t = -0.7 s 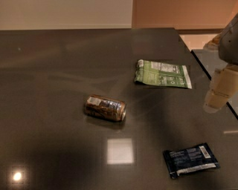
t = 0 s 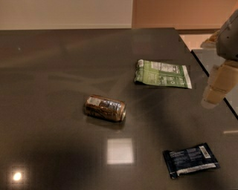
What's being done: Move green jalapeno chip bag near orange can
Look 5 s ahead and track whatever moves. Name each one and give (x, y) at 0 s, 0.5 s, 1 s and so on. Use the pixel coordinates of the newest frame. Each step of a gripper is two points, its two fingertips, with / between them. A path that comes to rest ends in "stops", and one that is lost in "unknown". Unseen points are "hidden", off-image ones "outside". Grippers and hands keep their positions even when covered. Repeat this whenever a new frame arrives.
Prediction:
robot gripper: (207, 106)/(202, 46) (196, 96)/(191, 45) (184, 92)/(178, 47) (174, 91)/(167, 51) (168, 91)/(160, 54) (165, 89)/(157, 55) (163, 87)/(155, 58) (162, 83)/(155, 62) (161, 78)/(157, 67) (160, 72)/(158, 68) (160, 72)/(158, 69)

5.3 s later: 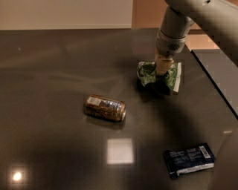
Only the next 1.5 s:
green jalapeno chip bag: (160, 75) (155, 86) (152, 92) (150, 93)
robot gripper: (160, 75)/(158, 72) (156, 86)/(154, 82) (153, 93)/(151, 89) (150, 94)/(148, 89)

